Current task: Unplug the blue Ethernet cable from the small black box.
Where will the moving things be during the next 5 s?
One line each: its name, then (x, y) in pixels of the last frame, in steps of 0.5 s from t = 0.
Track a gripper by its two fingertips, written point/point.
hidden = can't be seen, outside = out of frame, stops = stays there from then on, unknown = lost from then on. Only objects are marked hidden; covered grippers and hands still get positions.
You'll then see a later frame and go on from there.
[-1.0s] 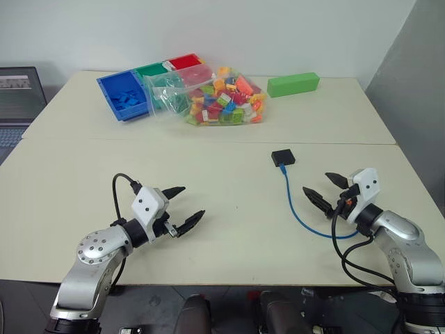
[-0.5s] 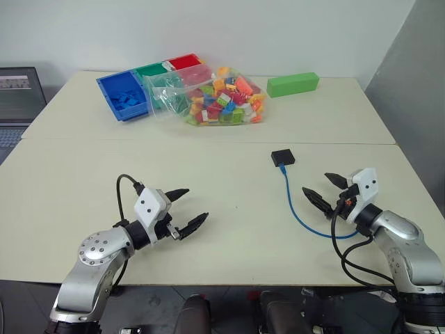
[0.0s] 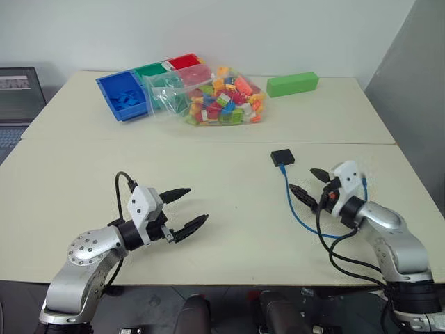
small black box: (283, 157) (283, 157) (283, 157) (263, 163) (221, 168) (214, 175) (211, 175) (214, 181) (215, 187) stops
blue Ethernet cable: (325, 210) (326, 210) (327, 210) (324, 211) (311, 201) (307, 199) (306, 198) (307, 200) (306, 203) stops
left gripper: (191, 189)/(209, 215) (194, 189)/(210, 216) (195, 189)/(211, 217) (186, 186)/(198, 211) (193, 162)/(202, 178) (207, 168)/(215, 182) (207, 173)/(211, 179) (210, 177)/(213, 183) (210, 181)/(213, 189) (211, 184)/(213, 192) (211, 184)/(214, 193)
right gripper: (309, 170)/(289, 184) (295, 169)/(279, 179) (286, 168)/(277, 172) (271, 171)/(268, 175) (238, 171)/(239, 178) (232, 175)/(234, 182) (229, 175)/(231, 182) (230, 175)/(233, 189) (232, 185)/(231, 199) (231, 190)/(228, 205) (227, 192)/(224, 205)

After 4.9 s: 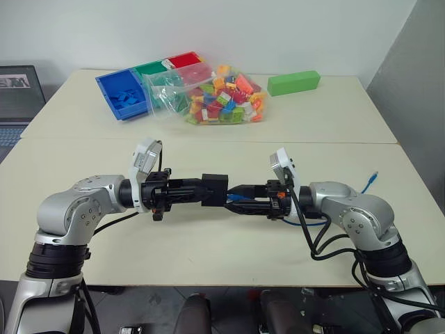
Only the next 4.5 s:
small black box: (215, 190) (216, 190) (216, 192) (205, 192) (200, 191) (189, 180) (171, 165) (156, 154) stops
blue Ethernet cable: (305, 205) (306, 206) (306, 208) (310, 211) (329, 193) (339, 189) stops
left gripper: (211, 184)/(213, 193) (212, 184)/(215, 193) (212, 186)/(215, 194) (201, 186)/(203, 194) (196, 186)/(199, 194) (186, 176)/(189, 182) (169, 161)/(173, 167) (153, 150)/(161, 156) (136, 158)/(153, 168) (119, 165)/(145, 180)
right gripper: (227, 192)/(224, 205) (228, 193)/(227, 202) (229, 196)/(228, 202) (245, 195)/(244, 200) (274, 159)/(273, 162) (273, 151)/(268, 159) (251, 156)/(243, 171) (233, 160)/(222, 182) (256, 160)/(246, 181) (280, 159)/(270, 180)

